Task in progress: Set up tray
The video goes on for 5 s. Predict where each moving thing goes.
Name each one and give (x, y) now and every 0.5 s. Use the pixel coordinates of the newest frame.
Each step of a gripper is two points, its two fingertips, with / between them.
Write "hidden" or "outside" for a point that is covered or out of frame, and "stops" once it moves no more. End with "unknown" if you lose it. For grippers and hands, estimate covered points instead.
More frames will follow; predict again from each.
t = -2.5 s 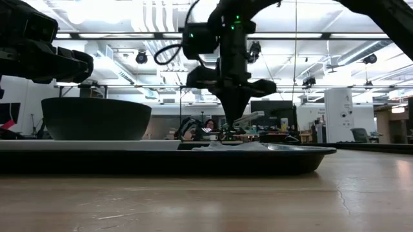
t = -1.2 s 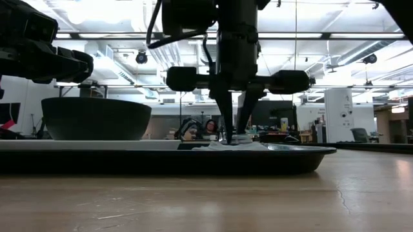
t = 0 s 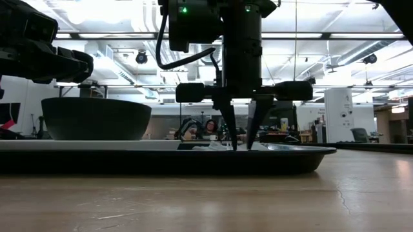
robot's right gripper: (239, 149)/(248, 149) (238, 149)/(251, 148) (235, 128)/(246, 128) (234, 129)/(242, 128) (233, 130)/(237, 130) (238, 138)/(239, 137) (239, 150)/(240, 150) (242, 156)/(242, 156) (243, 152)/(243, 152) (247, 144)/(248, 144) (237, 140)/(239, 140)

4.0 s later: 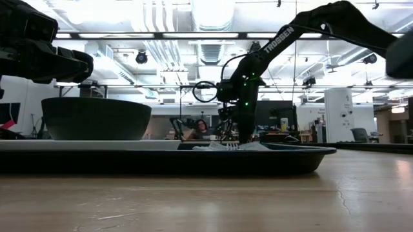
spoon with green handle: hidden hidden hidden (230, 132) (221, 131) (219, 128) (221, 131) (223, 148) (222, 149) (214, 148) (204, 148)
robot's right gripper: (243, 152)/(243, 152) (247, 144)/(248, 144) (237, 140)/(239, 140) (226, 138)/(229, 138) (219, 136)/(223, 137) (217, 134)/(222, 135) (219, 137)/(223, 137) (220, 154)/(225, 154) (216, 155)/(227, 156) (208, 154)/(221, 155) (205, 149)/(212, 150)

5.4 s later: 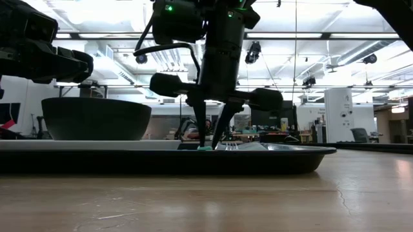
robot's right gripper: (206, 150)/(212, 151) (213, 151)/(213, 151) (213, 150)/(213, 150) (211, 148)/(214, 149) (206, 150)/(219, 152) (211, 159)/(217, 159) (208, 154)/(215, 155) (205, 153)/(214, 154) (199, 152)/(218, 155) (200, 148)/(217, 151) (205, 143)/(219, 144)

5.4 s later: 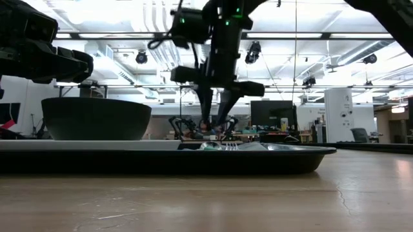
knife with grey handle: hidden hidden hidden hidden hidden hidden hidden hidden (236, 139) (244, 129) (255, 114)
robot's right gripper: (207, 124)/(217, 126) (218, 128)/(226, 129) (230, 130)/(235, 130) (228, 129)/(230, 129) (233, 140)/(234, 140) (238, 154)/(238, 153) (238, 154)/(238, 154) (239, 148)/(239, 148) (242, 141)/(243, 141) (247, 133)/(248, 133) (253, 113)/(253, 113)

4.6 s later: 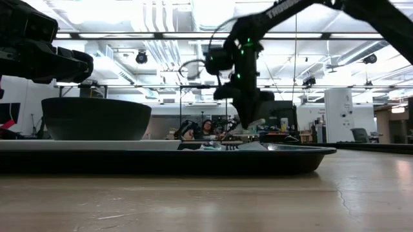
knife with grey handle: (246, 127) (257, 111) (279, 114) (288, 141) (281, 138) (273, 144) (266, 148) (262, 149) (259, 149) stops
robot's right gripper: (247, 129)/(248, 129) (258, 112)/(259, 112) (275, 119)/(276, 119) (285, 144)/(286, 144) (280, 139)/(282, 139) (266, 140)/(268, 141) (263, 149)/(264, 149) (256, 149)/(266, 150) (256, 149)/(266, 150) (246, 136)/(256, 137) (235, 134)/(242, 134)

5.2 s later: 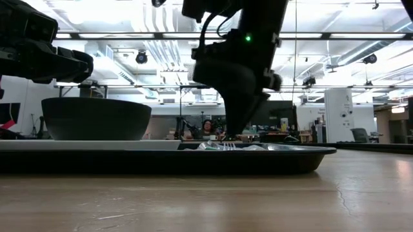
spoon with green handle: (209, 147) (209, 147) (209, 147) (212, 147) (218, 147) stops
black tray: (161, 159) (161, 159) (161, 159) (161, 159) (173, 159) stops
dark green bowl: (96, 119) (96, 119) (96, 119) (96, 119) (113, 119) stops
white plate: (85, 146) (85, 146) (85, 146) (85, 146) (97, 146) stops
white napkin: (230, 148) (230, 148) (230, 148) (232, 148) (239, 148) stops
robot's right gripper: (233, 135)/(237, 134) (229, 135)/(229, 132) (191, 121)/(190, 118) (242, 166)/(235, 164) (249, 107)/(244, 106) (279, 62)/(276, 63) (301, 47)/(297, 48) (319, 44)/(315, 45) (326, 34)/(322, 34) (335, 48)/(331, 48) (335, 63)/(329, 62)

